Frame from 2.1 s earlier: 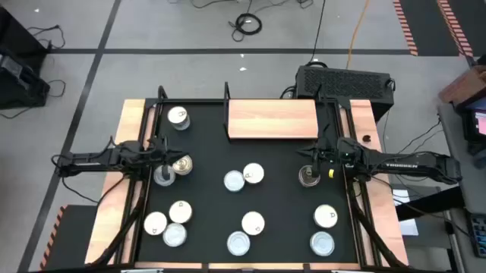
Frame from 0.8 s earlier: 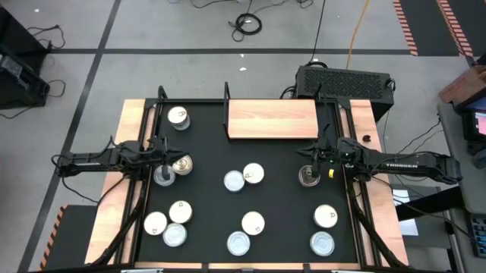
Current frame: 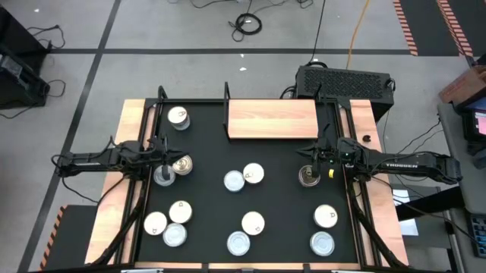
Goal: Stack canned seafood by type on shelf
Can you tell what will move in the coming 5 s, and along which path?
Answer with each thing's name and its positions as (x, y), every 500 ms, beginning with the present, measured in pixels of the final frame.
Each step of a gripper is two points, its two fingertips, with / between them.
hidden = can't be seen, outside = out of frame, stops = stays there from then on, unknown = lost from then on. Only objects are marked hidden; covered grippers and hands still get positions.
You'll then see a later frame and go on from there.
left gripper: (188, 153)/(188, 155) (188, 153)/(188, 155) (187, 151)/(187, 152) (185, 149)/(185, 150) (190, 149)/(190, 152) (211, 160)/(210, 170) (224, 164)/(220, 177) (224, 158)/(222, 172) (223, 159)/(222, 173) (225, 150)/(224, 164) (225, 151)/(224, 165)
right gripper: (295, 152)/(295, 151) (295, 152)/(295, 150) (295, 151)/(295, 149) (295, 149)/(295, 148) (291, 155)/(291, 152) (284, 169)/(283, 158) (282, 186)/(279, 170) (282, 187)/(290, 174) (288, 177)/(305, 167) (290, 175)/(309, 166) (295, 178)/(314, 169)

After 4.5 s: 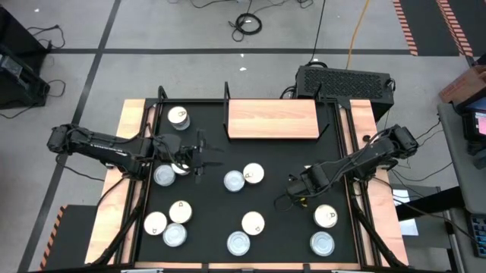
gold pull-tab can: (309, 176) (309, 176) (309, 176) (308, 175) (307, 175) (306, 173) (302, 171) (295, 166) (279, 155) (283, 126) hidden
right gripper: (290, 175)/(309, 166) (295, 178)/(314, 169) (298, 180)/(318, 172) (298, 179)/(317, 171) (298, 179)/(316, 170) (297, 177)/(315, 169) (292, 175)/(311, 166) (286, 169)/(304, 161) (270, 158)/(289, 150) (274, 124)/(292, 125) (286, 111)/(303, 117)

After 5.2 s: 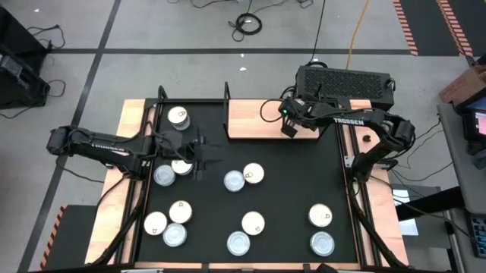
left gripper: (222, 146)/(222, 160) (222, 143)/(223, 157) (222, 143)/(223, 157) (223, 145)/(224, 159) (224, 147)/(224, 161) (219, 169)/(215, 183) (214, 178)/(208, 193) (214, 165)/(211, 181) (215, 151)/(215, 166) stops
right gripper: (290, 105)/(308, 114) (288, 103)/(305, 111) (287, 103)/(306, 112) (284, 105)/(307, 113) (282, 108)/(308, 114) (277, 157)/(302, 153) (278, 190)/(301, 180) (270, 192)/(294, 182) (258, 185)/(282, 176) (250, 180)/(273, 172) (244, 177)/(267, 169)

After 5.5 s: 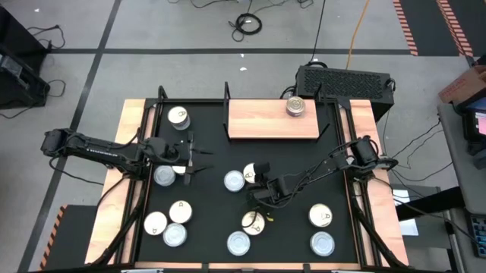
gold pull-tab can: (254, 173) (255, 172) (263, 167) (271, 160) (285, 142) (294, 129) (297, 126) stops
right gripper: (244, 176)/(264, 169) (246, 175)/(265, 168) (254, 170)/(273, 163) (262, 163)/(281, 158) (275, 142)/(294, 141) (285, 128)/(304, 130) (287, 124)/(306, 127) (287, 121)/(307, 125) (285, 121)/(309, 125) (281, 134)/(308, 135) (281, 166)/(305, 160)

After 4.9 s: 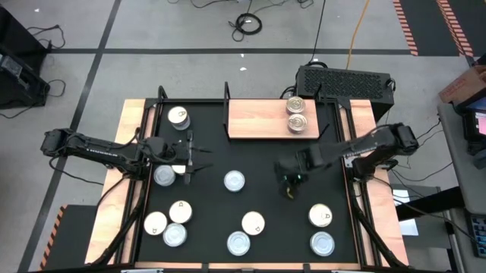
gold pull-tab can: (320, 215) (320, 215) (320, 215) (320, 215) (319, 214) (315, 208) (310, 201) (304, 196) stops
right gripper: (278, 160)/(303, 155) (292, 191)/(314, 180) (301, 204)/(322, 191) (307, 213)/(328, 200) (309, 215)/(329, 203) (306, 212)/(324, 200) (301, 205)/(318, 195) (295, 199)/(314, 189) (294, 199)/(312, 187) stops

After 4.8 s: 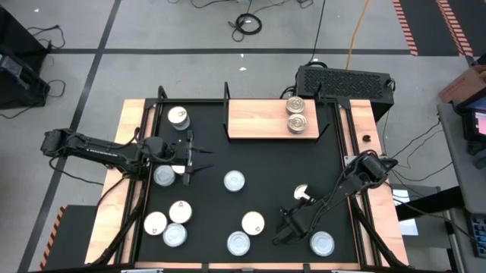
gold pull-tab can: (304, 195) (300, 194) (299, 190) (293, 184) (289, 183) (285, 179) (280, 174) (279, 172) stops
left gripper: (214, 152)/(214, 165) (214, 152)/(214, 165) (214, 152)/(214, 165) (214, 152)/(214, 165) (214, 152)/(214, 165) (214, 152)/(214, 165) (214, 152)/(214, 165) (216, 152)/(216, 165) (219, 151)/(219, 163) (222, 153)/(221, 165) (227, 156)/(226, 169)
right gripper: (295, 202)/(311, 187) (292, 200)/(308, 187) (292, 196)/(307, 183) (285, 190)/(301, 177) (282, 189)/(300, 176) (277, 184)/(295, 173) (272, 179)/(289, 169) (268, 174)/(290, 165) stops

